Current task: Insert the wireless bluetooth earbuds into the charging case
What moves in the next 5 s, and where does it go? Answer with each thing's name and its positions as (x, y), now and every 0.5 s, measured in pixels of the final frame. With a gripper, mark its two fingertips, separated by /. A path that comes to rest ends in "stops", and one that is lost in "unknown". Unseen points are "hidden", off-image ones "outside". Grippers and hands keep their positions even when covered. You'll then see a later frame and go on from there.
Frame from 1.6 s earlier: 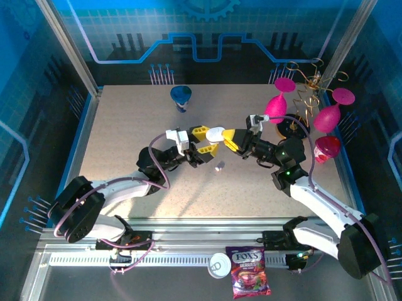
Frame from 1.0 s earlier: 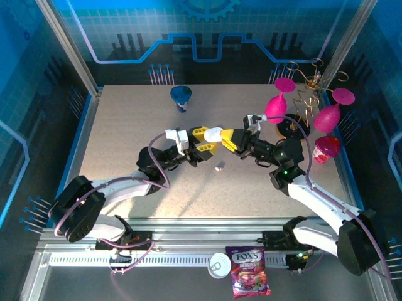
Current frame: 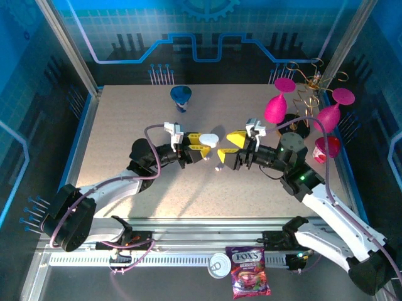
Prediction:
white earbud charging case: (209, 140) (208, 144) (207, 147) (204, 148) (197, 147) (190, 148) (188, 150) stops
robot's left gripper: (208, 140)/(210, 146) (209, 147)/(209, 154) (208, 153)/(208, 161) (202, 149)/(203, 156) (194, 147)/(196, 154) (190, 149)/(192, 157) (187, 152)/(189, 160) stops
robot's right gripper: (220, 150)/(228, 137) (215, 153)/(223, 140) (217, 149)/(225, 138) (223, 154)/(234, 137) (227, 161)/(242, 157) (222, 167)/(232, 163) (214, 168)/(220, 164) (214, 169)/(218, 166) (215, 170)/(219, 167) (211, 174)/(220, 166) (215, 178)/(224, 171)

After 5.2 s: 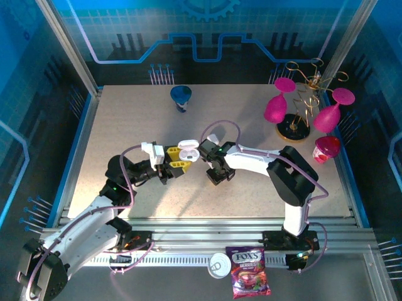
robot's right gripper: (217, 179)/(225, 173) (216, 176)/(226, 169) (213, 178)/(223, 172) (218, 184)/(228, 178) (218, 183)/(228, 178) (209, 182)/(219, 176) (205, 186)/(214, 180) (211, 178)/(222, 176) (215, 180)/(223, 183) (213, 180)/(221, 183) (212, 180)/(218, 182)

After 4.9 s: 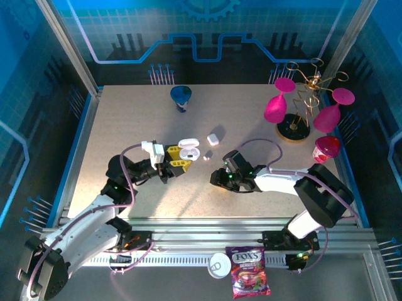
white earbud charging case: (189, 150) (189, 150) (190, 150) (190, 150) (190, 150) (190, 149) (191, 148) (193, 147) (199, 149) (207, 153) (209, 154)
robot's left gripper: (188, 151)/(191, 159) (188, 151)/(191, 159) (188, 151)/(191, 159) (189, 151)/(191, 159) (189, 151)/(191, 159) (189, 150)/(192, 157) (190, 150)/(192, 157) (190, 150)/(193, 157) (196, 150)/(199, 156) (206, 155)/(209, 162) (208, 155)/(211, 162)
robot's right gripper: (212, 181)/(219, 183) (212, 180)/(218, 182) (214, 178)/(219, 181) (216, 178)/(219, 180) (217, 178)/(218, 179) (234, 168)/(238, 168) (250, 167)/(254, 166) (253, 167)/(255, 166) (241, 160)/(243, 160) (218, 152)/(220, 152) (209, 154)/(211, 153)

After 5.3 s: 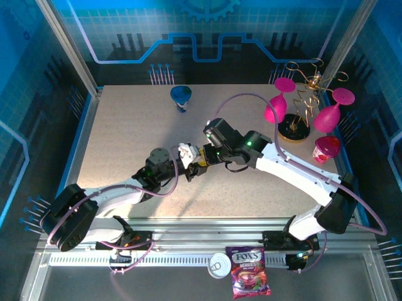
white earbud charging case: (209, 154) (205, 151) (200, 148) (194, 146) (190, 148) (190, 149) (190, 149) (190, 149) (191, 149) (194, 148) (200, 149)
white wireless earbud: hidden hidden hidden (206, 158) (206, 158) (206, 158) (207, 159) (207, 159) (208, 161) hidden (207, 146)
robot's left gripper: (208, 154)/(211, 161) (209, 154)/(212, 161) (201, 150)/(205, 157) (192, 147)/(196, 154) (187, 150)/(191, 157) (188, 150)/(192, 158) (188, 150)/(192, 158) (188, 150)/(192, 158) (188, 150)/(192, 157) (191, 150)/(196, 156) (198, 151)/(201, 158)
robot's right gripper: (208, 154)/(209, 154) (203, 155)/(211, 153) (220, 150)/(232, 149) (217, 154)/(225, 155) (202, 152)/(207, 150) (204, 157)/(208, 154) (203, 157)/(206, 155) (203, 158)/(206, 156) (208, 161)/(210, 159) (226, 153)/(228, 152) (210, 144)/(211, 143)

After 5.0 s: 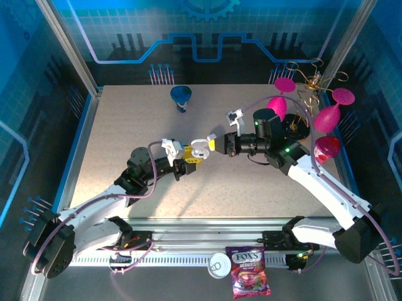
white earbud charging case: (200, 149) (200, 148) (200, 146) (201, 149) (202, 152) (203, 155) (203, 151) (203, 147) (208, 147) (218, 153) (221, 159)
white wireless earbud: (207, 146) (203, 147) (200, 148) (199, 150) (199, 153) (199, 156) hidden hidden hidden hidden hidden
robot's left gripper: (198, 152)/(201, 158) (199, 150)/(202, 156) (199, 149)/(202, 155) (199, 148)/(202, 154) (201, 154)/(203, 162) (201, 154)/(204, 162) (202, 148)/(205, 155) (201, 145)/(204, 152) (195, 143)/(206, 163) (192, 160)/(203, 180) (190, 160)/(202, 179)
robot's right gripper: (211, 144)/(212, 143) (206, 146)/(207, 146) (205, 146)/(207, 145) (206, 146)/(212, 145) (207, 139)/(216, 137) (207, 144)/(217, 143) (211, 149)/(217, 153) (205, 147)/(206, 150) (213, 145)/(214, 146) (219, 154)/(223, 156) (220, 154)/(230, 158)

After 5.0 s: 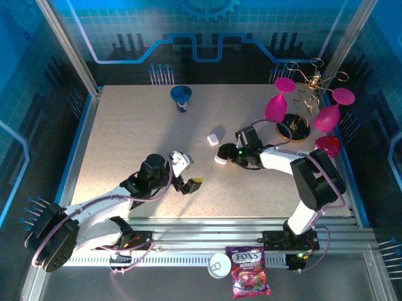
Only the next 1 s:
robot's left gripper: (189, 160)/(202, 178) (144, 139)/(166, 146) (130, 143)/(151, 143)
robot's right gripper: (220, 154)/(231, 158) (242, 139)/(264, 137) (264, 141)/(287, 140)

